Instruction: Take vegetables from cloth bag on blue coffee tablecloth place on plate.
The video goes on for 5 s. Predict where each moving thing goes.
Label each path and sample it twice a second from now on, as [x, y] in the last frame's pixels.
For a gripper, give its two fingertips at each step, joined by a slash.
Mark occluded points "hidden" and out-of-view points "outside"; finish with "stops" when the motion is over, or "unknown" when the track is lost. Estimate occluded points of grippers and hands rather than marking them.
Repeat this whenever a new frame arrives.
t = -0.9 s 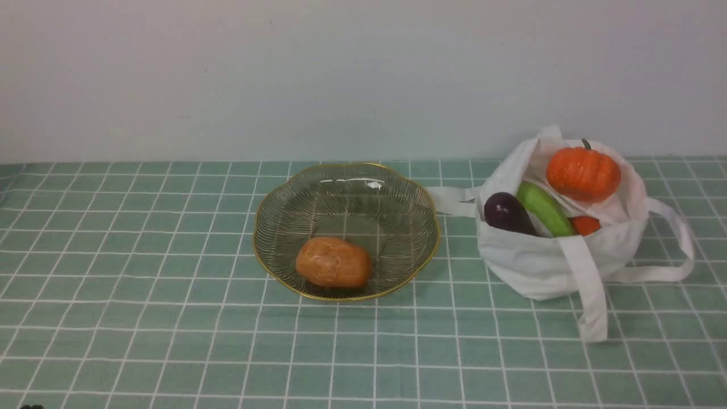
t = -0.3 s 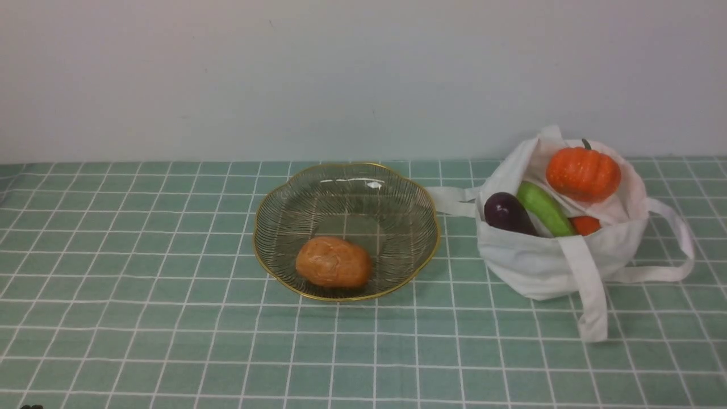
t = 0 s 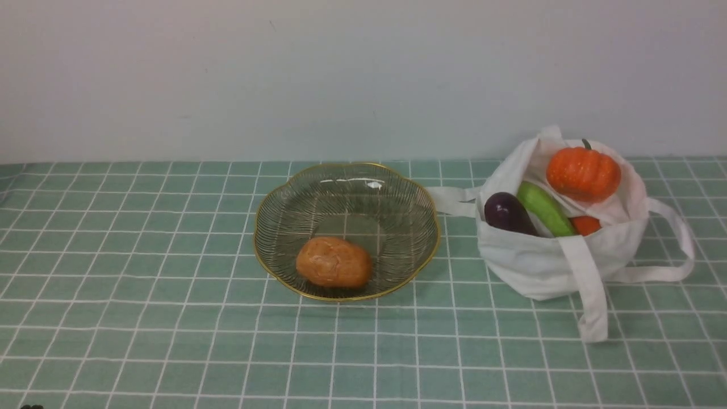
orange pumpkin: [584, 174] [584, 174] [584, 174] [584, 174] [584, 174] [580, 177] [589, 163] [497, 145] [398, 191] [399, 218] [405, 224]
robot's right gripper: outside outside outside [632, 142]/[638, 141] [563, 167]/[607, 136] [565, 196]/[603, 161] [583, 189]/[612, 159] [523, 137]/[561, 119] [374, 208]/[404, 182] [375, 229]/[411, 201] [388, 116]/[428, 89]

